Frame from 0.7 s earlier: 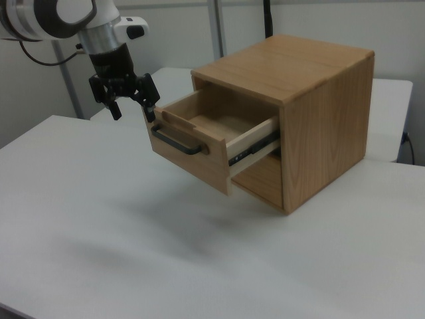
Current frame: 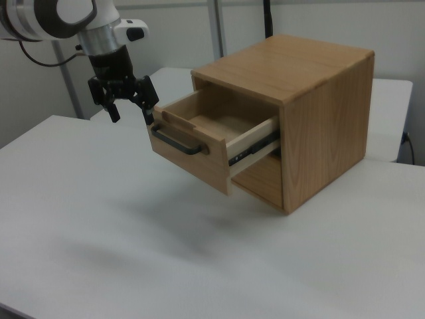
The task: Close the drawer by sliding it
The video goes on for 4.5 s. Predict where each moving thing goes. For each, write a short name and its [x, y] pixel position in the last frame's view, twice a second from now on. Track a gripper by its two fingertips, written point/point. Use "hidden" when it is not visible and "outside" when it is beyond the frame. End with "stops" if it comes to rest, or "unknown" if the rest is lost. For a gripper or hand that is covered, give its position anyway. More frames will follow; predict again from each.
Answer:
wooden drawer with black handle: [216, 133] [216, 133] [219, 131] [225, 128] [231, 125] [237, 121] [244, 117] [250, 114] stops
gripper: [151, 123]/[119, 121] [148, 127]/[115, 126] [140, 140]/[121, 139] [150, 149]/[149, 149] [179, 143]/[179, 143] [220, 123]/[220, 123] [229, 122]/[229, 122] [222, 119]/[210, 113] [157, 113]/[136, 105] [142, 120]/[117, 114]

